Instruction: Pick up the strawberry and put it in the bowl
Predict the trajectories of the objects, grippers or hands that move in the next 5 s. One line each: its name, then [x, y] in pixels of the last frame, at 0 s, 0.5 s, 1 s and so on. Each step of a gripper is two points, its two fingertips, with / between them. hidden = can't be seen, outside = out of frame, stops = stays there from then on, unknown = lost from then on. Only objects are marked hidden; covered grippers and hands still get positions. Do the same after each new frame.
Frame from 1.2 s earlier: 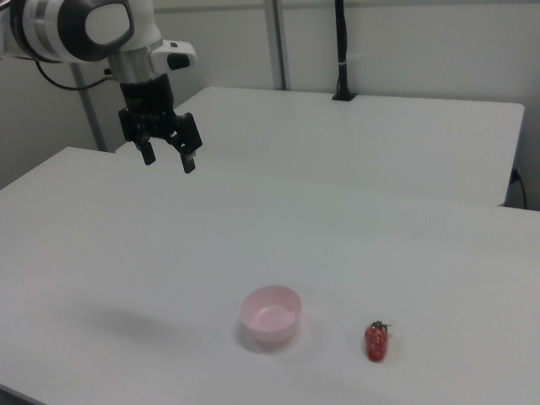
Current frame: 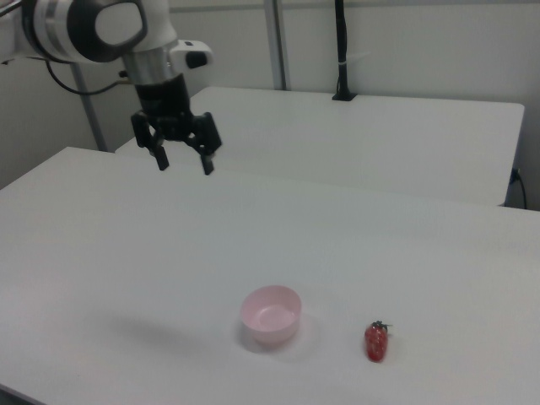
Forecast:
red strawberry: [376, 341] [376, 341] [376, 341] [373, 342] [369, 344] [364, 346] [353, 348] [350, 349] [346, 350] [335, 339] [315, 315]
gripper: [211, 173]/[170, 169] [315, 229]/[262, 229] [382, 321]/[333, 319] [395, 334]/[349, 331] [381, 334]/[359, 331] [379, 333]/[368, 331] [400, 333]/[354, 326] [384, 361]/[341, 344] [364, 364]/[332, 349] [357, 359]/[339, 351] [338, 339]/[320, 331]

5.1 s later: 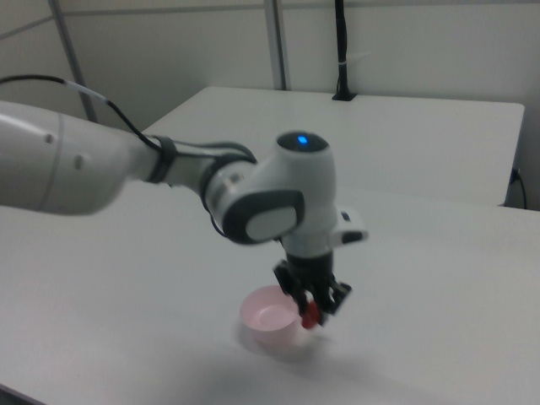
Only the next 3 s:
red strawberry: [311, 311] [288, 303] [268, 298] [262, 305] [256, 312] stops
gripper: [325, 324]/[307, 316] [274, 287]/[257, 279] [285, 308]/[259, 297] [268, 249]/[232, 231] [204, 178]/[169, 161] [228, 171]/[189, 160] [228, 166]/[194, 153]

